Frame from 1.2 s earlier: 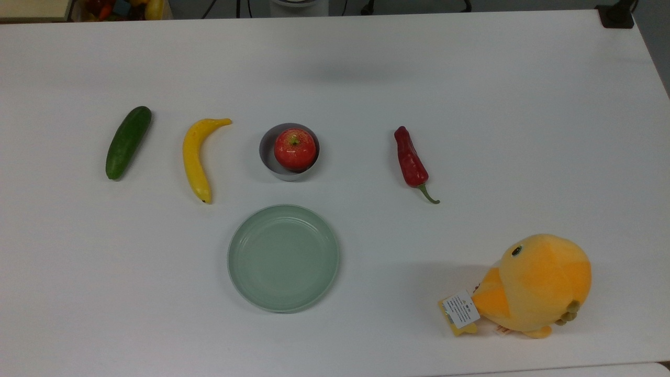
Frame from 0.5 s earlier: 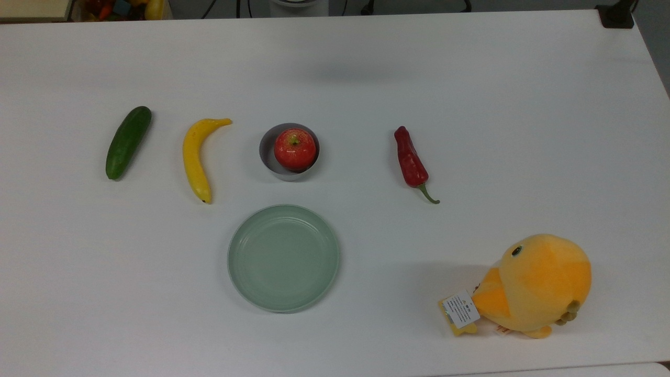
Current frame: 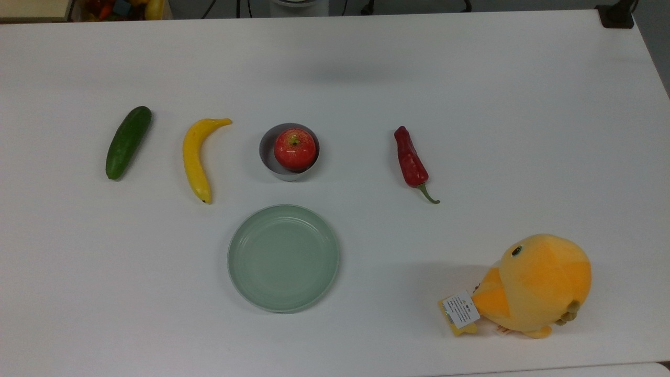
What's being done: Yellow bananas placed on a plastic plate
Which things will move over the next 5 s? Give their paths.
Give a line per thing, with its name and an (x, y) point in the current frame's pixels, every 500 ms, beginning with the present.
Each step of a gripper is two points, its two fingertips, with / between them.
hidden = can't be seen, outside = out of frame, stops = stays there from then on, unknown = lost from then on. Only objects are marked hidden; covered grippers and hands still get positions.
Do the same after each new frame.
yellow banana: (196, 154) (196, 154) (196, 154) (196, 154) (196, 154) (196, 154) (196, 154) (192, 155) (186, 153) (177, 144) (193, 145)
gripper: outside outside (196, 22)/(254, 18) (171, 73)/(225, 74) (168, 111)/(217, 114) (167, 130)/(213, 132) (161, 147)/(205, 151) (178, 153)/(197, 154) (179, 153)/(194, 154) (167, 141)/(182, 142) (166, 135)/(182, 139)

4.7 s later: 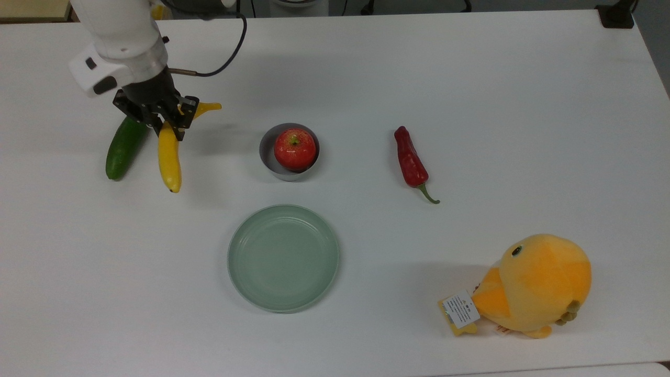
yellow banana: (173, 139) (207, 149) (251, 184) (263, 226) (272, 240) (277, 246) stops
gripper: (164, 137)/(180, 138) (196, 141)/(210, 147) (247, 173)/(259, 182) (259, 217)/(271, 226) (270, 231)/(282, 240) (260, 222)/(291, 245) (254, 213)/(290, 238) (234, 99)/(273, 127) outside/(280, 12) outside (227, 2)/outside

